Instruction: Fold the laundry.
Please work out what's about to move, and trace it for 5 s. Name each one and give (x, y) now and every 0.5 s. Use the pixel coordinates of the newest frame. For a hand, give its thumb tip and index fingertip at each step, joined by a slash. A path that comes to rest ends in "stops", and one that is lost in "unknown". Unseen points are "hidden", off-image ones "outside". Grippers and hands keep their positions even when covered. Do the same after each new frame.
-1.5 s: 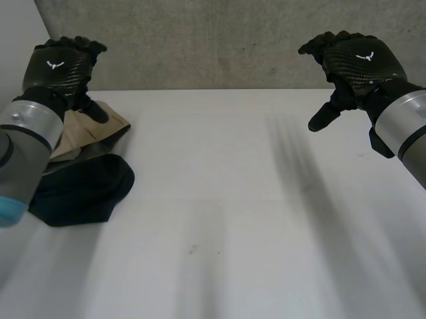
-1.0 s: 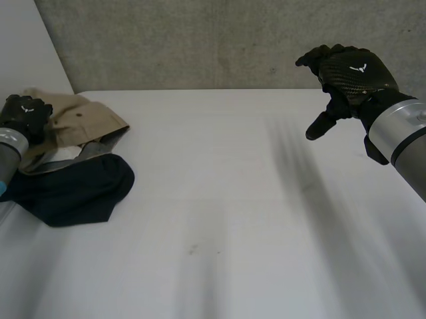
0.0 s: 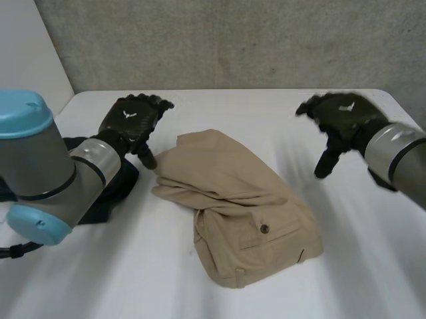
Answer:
khaki shorts: (238, 209) (247, 154) (256, 99) (250, 123) (240, 170) (241, 173) (235, 157) (216, 76) (225, 169) (216, 194) (220, 201)
left robot hand: (153, 167)/(172, 106) outside outside outside (170, 141)/(180, 102) (218, 239)/(244, 170) (228, 216)/(244, 181) outside (121, 48)/(128, 17) (139, 89)/(140, 15) (151, 267)/(173, 207)
right robot hand: (319, 175)/(298, 113) outside outside outside (302, 144)/(284, 107) (321, 197)/(304, 147) (319, 156)/(316, 141) (385, 8)/(379, 0) (335, 80)/(326, 53) (311, 122)/(298, 66) (331, 230)/(297, 183)

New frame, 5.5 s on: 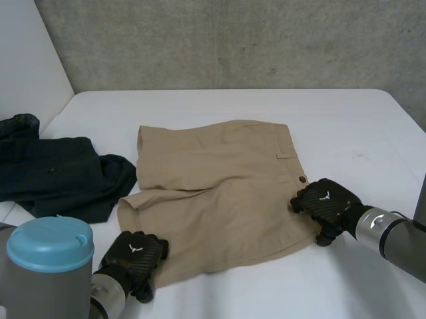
khaki shorts: (220, 201) (220, 193) (220, 183) (245, 214) (245, 212) (245, 201) (247, 175) (246, 173) (246, 173) (269, 177) (292, 181)
left robot hand: (148, 299)/(165, 253) (145, 254)/(158, 223) (142, 217)/(150, 186) (136, 251)/(158, 211) (144, 219)/(162, 186) (155, 196)/(170, 167) (179, 141)/(187, 121) (170, 121)/(181, 63) (171, 163)/(180, 99) (171, 167)/(180, 101) (189, 157)/(201, 90)
right robot hand: (320, 242)/(295, 209) (319, 233)/(300, 206) (322, 215)/(310, 200) (359, 239)/(333, 211) (349, 258)/(314, 206) (333, 228)/(319, 197) (317, 171)/(307, 148) (324, 142)/(311, 95) (316, 199)/(309, 165) (339, 177)/(332, 160) (311, 159)/(289, 127)

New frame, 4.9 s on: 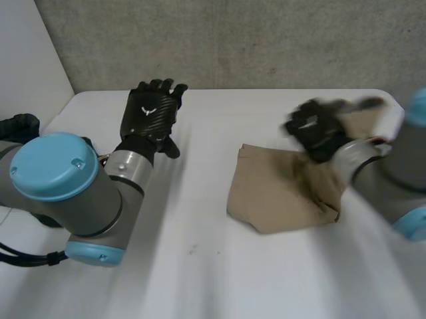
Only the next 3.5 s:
khaki shorts: (296, 179) (273, 187) (274, 189) (274, 189) (274, 189) (278, 174) (330, 141) (394, 136)
left robot hand: (176, 156)/(186, 86) (241, 164)/(263, 104) (240, 208)/(253, 158) (238, 160)/(276, 87) (244, 186)/(288, 110) (242, 192)/(284, 118) (236, 199)/(276, 127) (235, 201)/(275, 129)
right robot hand: (313, 157)/(288, 130) (305, 169)/(290, 112) (306, 205)/(290, 161) (332, 194)/(331, 141) (308, 223)/(305, 175) (307, 184)/(310, 164) (344, 138)/(345, 120) outside

